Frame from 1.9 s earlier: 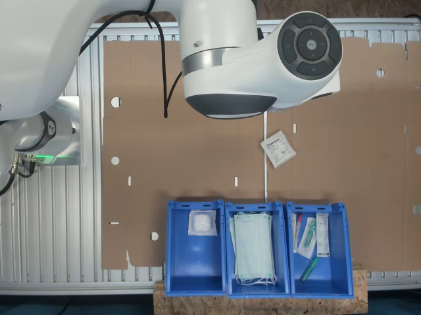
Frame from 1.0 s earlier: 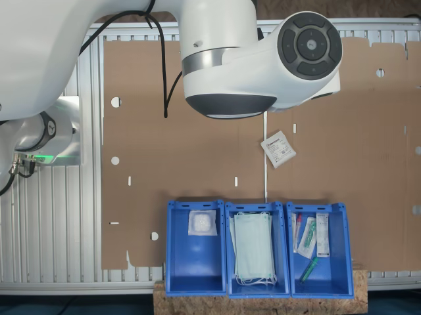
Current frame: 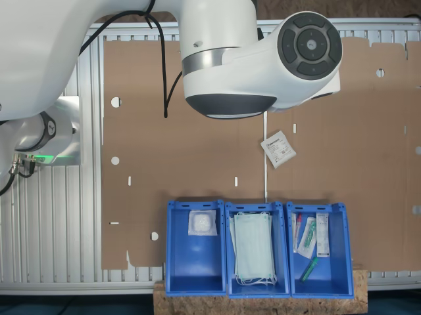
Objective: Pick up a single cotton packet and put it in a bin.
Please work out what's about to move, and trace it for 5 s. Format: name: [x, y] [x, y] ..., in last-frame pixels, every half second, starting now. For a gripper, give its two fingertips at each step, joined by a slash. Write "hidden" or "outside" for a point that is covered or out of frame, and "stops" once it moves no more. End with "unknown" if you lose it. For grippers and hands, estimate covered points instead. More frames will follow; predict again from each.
gripper: [280, 99]/[241, 106] [280, 99]/[241, 106] [280, 99]/[241, 106] [280, 99]/[241, 106] [281, 107]/[241, 113] [288, 129]/[249, 132] [301, 134]/[264, 137] [301, 123]/[267, 126] [308, 117]/[275, 121] [308, 130]/[275, 132] [310, 141]/[277, 143]

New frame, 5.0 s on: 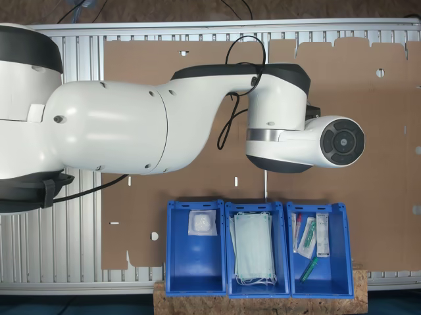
gripper: [310, 141]/[277, 143] [301, 141]/[270, 142] [296, 141]/[266, 143] [295, 145]/[265, 145] [287, 147]/[259, 148] [291, 154]/[263, 154] [295, 155]/[267, 155] [297, 156]/[268, 156] [297, 156]/[268, 156] [293, 155]/[264, 155] [288, 155]/[260, 155]

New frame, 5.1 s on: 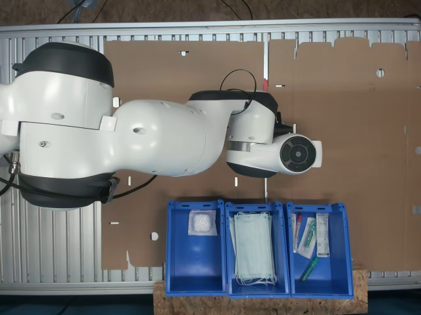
gripper: [288, 155]/[260, 155] [286, 155]/[258, 155] [282, 155]/[262, 155] [275, 155]/[270, 155] [275, 155]/[270, 155] [275, 153]/[270, 153] [271, 143]/[266, 143] [277, 150]/[271, 150] [261, 172]/[255, 171] [247, 190]/[241, 189] [231, 213]/[225, 211]

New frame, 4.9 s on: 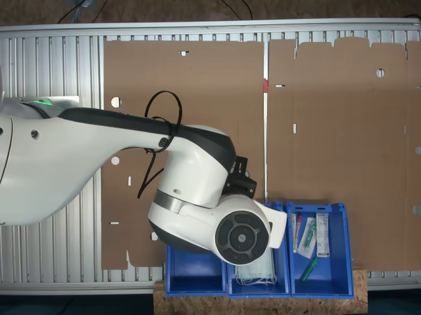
gripper: [234, 208]/[228, 206] [218, 232]/[213, 229] [215, 237]/[209, 234] [213, 236]/[207, 233] [212, 235]/[206, 232] [211, 234]/[205, 232] [216, 236]/[200, 230] [224, 240]/[192, 226] stops

